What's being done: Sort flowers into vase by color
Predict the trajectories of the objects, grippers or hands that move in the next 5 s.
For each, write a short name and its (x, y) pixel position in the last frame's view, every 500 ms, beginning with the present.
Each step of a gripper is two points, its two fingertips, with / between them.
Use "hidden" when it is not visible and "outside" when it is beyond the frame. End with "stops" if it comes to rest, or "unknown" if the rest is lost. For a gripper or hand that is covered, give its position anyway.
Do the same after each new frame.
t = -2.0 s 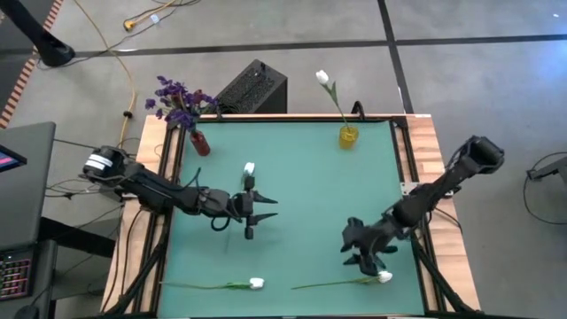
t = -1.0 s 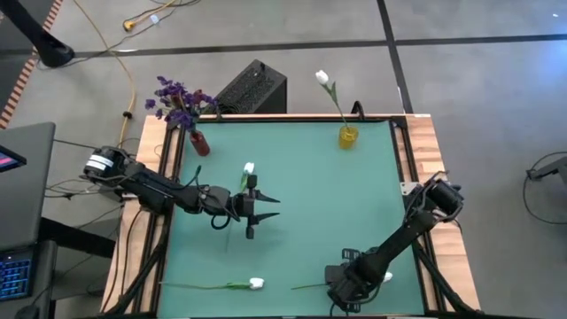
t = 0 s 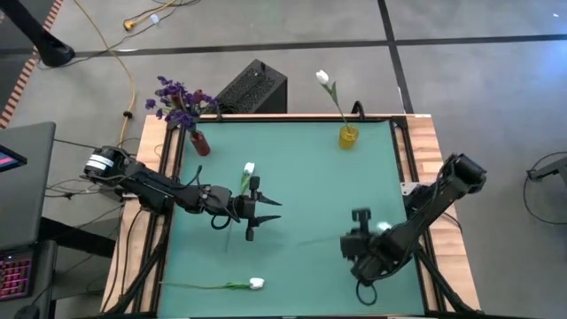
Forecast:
white tulip: (351, 235) (367, 181) (383, 126) (388, 102) (385, 97) (383, 96) (383, 96) (382, 97) (382, 97) (382, 99) (377, 102)
robot's right gripper: (349, 235)/(349, 235) (353, 172)/(352, 172) (382, 119)/(382, 119) (385, 97)/(385, 97) (385, 97)/(385, 96) (379, 98)/(379, 97) (384, 95)/(384, 95) (380, 97)/(380, 97) (381, 98)/(381, 98) (382, 98)/(382, 98) (377, 103)/(376, 102)

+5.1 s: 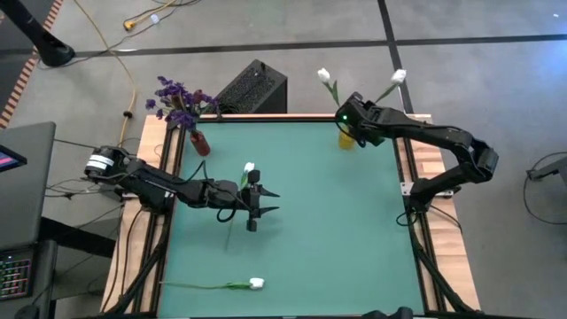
white tulip: (376, 103) (369, 108) (366, 111) stops
yellow glass vase: (347, 138) (344, 143) (341, 147) stops
robot's right gripper: (374, 105)/(373, 104) (365, 112)/(364, 112) (362, 116)/(361, 115) (362, 119)/(359, 117) (357, 124)/(351, 119) (361, 138)/(356, 131) (360, 159)/(361, 153) (366, 128)/(370, 125) (356, 121)/(360, 117) (347, 121)/(351, 117) (358, 128)/(364, 124)

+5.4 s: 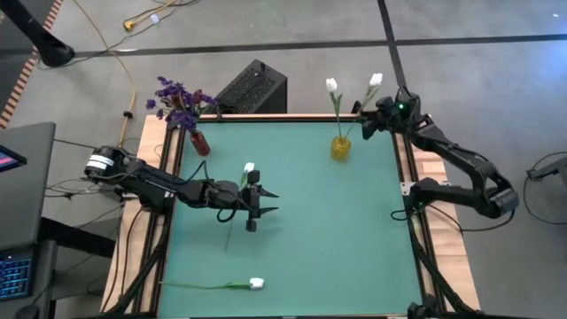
white tulip: (361, 108) (349, 111) (341, 113) stops
white tulip: (239, 197) (239, 197) (239, 197) (241, 197) (246, 198) (251, 198) (278, 185) (320, 161) (351, 133) (351, 113) (349, 109)
robot's left gripper: (279, 197)/(279, 207) (279, 198)/(279, 207) (279, 198)/(279, 207) (253, 191)/(258, 197) (239, 196)/(245, 200) (241, 201)/(244, 204) (287, 199)/(287, 199) (313, 163)/(313, 163) (357, 135)/(357, 135) (353, 111)/(353, 111) (352, 109)/(352, 109)
robot's right gripper: (356, 118)/(362, 115) (345, 122)/(349, 117) (347, 138)/(351, 132) (341, 169)/(343, 162) (335, 196)/(334, 187) (336, 205)/(334, 196) (340, 220)/(339, 213) (343, 217)/(344, 211) (344, 220)/(345, 214) stops

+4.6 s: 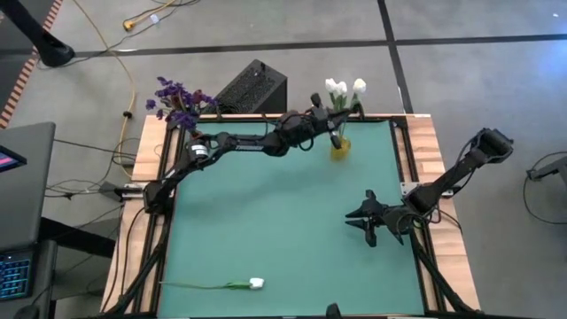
white tulip: (350, 109) (349, 109) (350, 110) (352, 113) (357, 116) (364, 121) stops
robot's left gripper: (352, 110)/(352, 110) (352, 109)/(352, 109) (352, 108)/(352, 108) (355, 107)/(355, 107) (356, 120)/(357, 121) (350, 122)/(354, 129) (340, 145)/(341, 152) (272, 215)/(271, 223) (243, 265)/(244, 275) (219, 285)/(221, 295) (220, 283)/(221, 292)

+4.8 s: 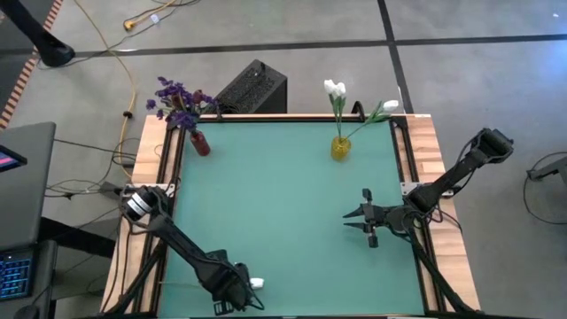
white tulip: (222, 285) (229, 284) (275, 220) (322, 155) (339, 128) (337, 126) (335, 124) (332, 127) (328, 128) (327, 132) (327, 133)
robot's left gripper: (222, 282)/(223, 291) (228, 288)/(228, 289) (298, 222)/(298, 223) (346, 149)/(346, 149) (348, 124)/(348, 124) (348, 127)/(348, 127) (343, 123)/(343, 123) (336, 127)/(339, 132) (320, 130)/(326, 141) (287, 133)/(293, 146) (276, 153)/(282, 170)
robot's right gripper: (344, 224)/(343, 218) (344, 224)/(343, 218) (344, 224)/(343, 218) (345, 225)/(344, 219) (346, 226)/(346, 220) (346, 227)/(346, 221) (346, 227)/(345, 221) (345, 227)/(344, 221) (343, 228)/(343, 222) (340, 225)/(339, 218) (332, 203)/(332, 196)

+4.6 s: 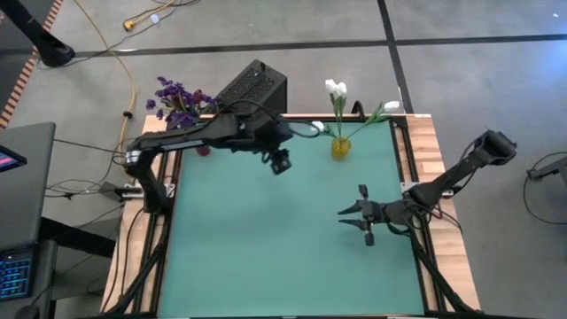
robot's left gripper: (283, 136)/(289, 149) (275, 162)/(280, 178) (260, 184)/(263, 198) (232, 170)/(234, 182) (227, 172)/(229, 183) (227, 174)/(230, 185) (227, 175)/(230, 186) (225, 181)/(228, 192) (223, 179)/(226, 190) stops
robot's right gripper: (339, 222)/(339, 215) (330, 200)/(330, 193) (327, 186)/(327, 180) (338, 176)/(339, 171) (352, 174)/(353, 168) (352, 179)/(353, 174) stops

